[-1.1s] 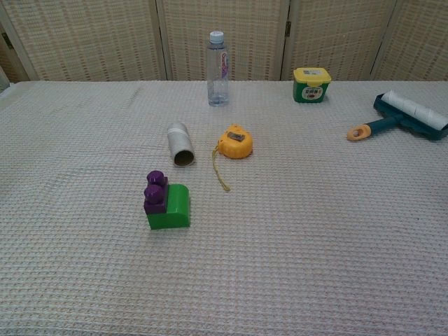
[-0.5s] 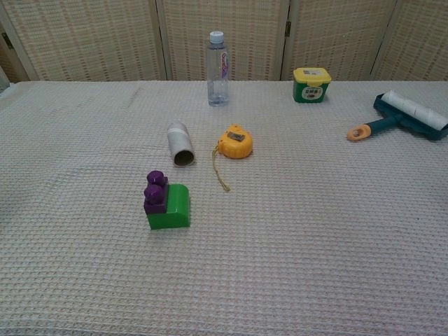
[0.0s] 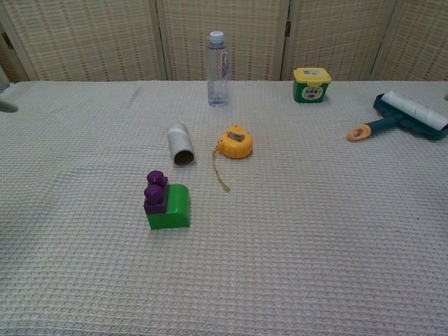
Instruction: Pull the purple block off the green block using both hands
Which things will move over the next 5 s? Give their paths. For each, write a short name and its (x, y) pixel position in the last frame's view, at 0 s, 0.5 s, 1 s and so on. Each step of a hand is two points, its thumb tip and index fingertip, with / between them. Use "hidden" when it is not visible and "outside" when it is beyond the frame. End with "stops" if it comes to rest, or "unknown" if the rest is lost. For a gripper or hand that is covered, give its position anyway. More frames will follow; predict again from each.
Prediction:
purple block: (156, 192) (156, 192) (156, 192) (157, 193) (159, 194) (159, 194) (158, 192) (155, 189) (149, 171) (145, 129) (148, 111)
green block: (169, 207) (169, 207) (169, 207) (169, 207) (171, 209) (171, 208) (171, 208) (169, 204) (166, 187) (166, 145) (169, 129)
left hand: (0, 175)/(18, 109) (50, 223)/(74, 158) (118, 232)/(134, 172) (148, 223)/(159, 168) (165, 218)/(173, 174) (167, 213)/(173, 176) (163, 213)/(167, 178) (161, 211)/(165, 176) (157, 192)/(159, 158) (156, 147)/(152, 117) (159, 129)/(152, 98)
right hand: (447, 150)/(445, 98) outside outside outside outside outside outside outside (428, 163)/(396, 104) (329, 167)/(304, 114) (252, 146)/(235, 108)

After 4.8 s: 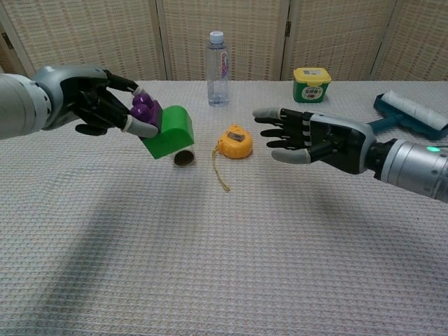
purple block: (146, 114) (150, 107) (159, 103) (165, 109) (169, 106) (173, 89) (144, 87) (108, 152) (106, 169) (111, 178) (113, 183)
green block: (168, 132) (171, 125) (181, 123) (183, 131) (184, 129) (190, 133) (206, 135) (255, 154) (299, 178) (292, 181) (288, 182)
left hand: (158, 132)/(152, 101) (160, 125)/(153, 93) (171, 123)/(161, 89) (177, 131)/(168, 94) (180, 129)/(171, 90) (185, 112)/(173, 74) (154, 110)/(143, 71) (113, 172)/(115, 136) (110, 189)/(115, 154) (112, 173)/(119, 123) (113, 163)/(122, 105)
right hand: (272, 154)/(253, 113) (223, 135)/(209, 99) (203, 142)/(193, 106) (195, 144)/(194, 109) (194, 144)/(195, 108) (202, 146)/(201, 112) (221, 148)/(214, 109) (275, 166)/(250, 125) (316, 188)/(290, 153) (331, 172)/(297, 125) (341, 163)/(300, 108)

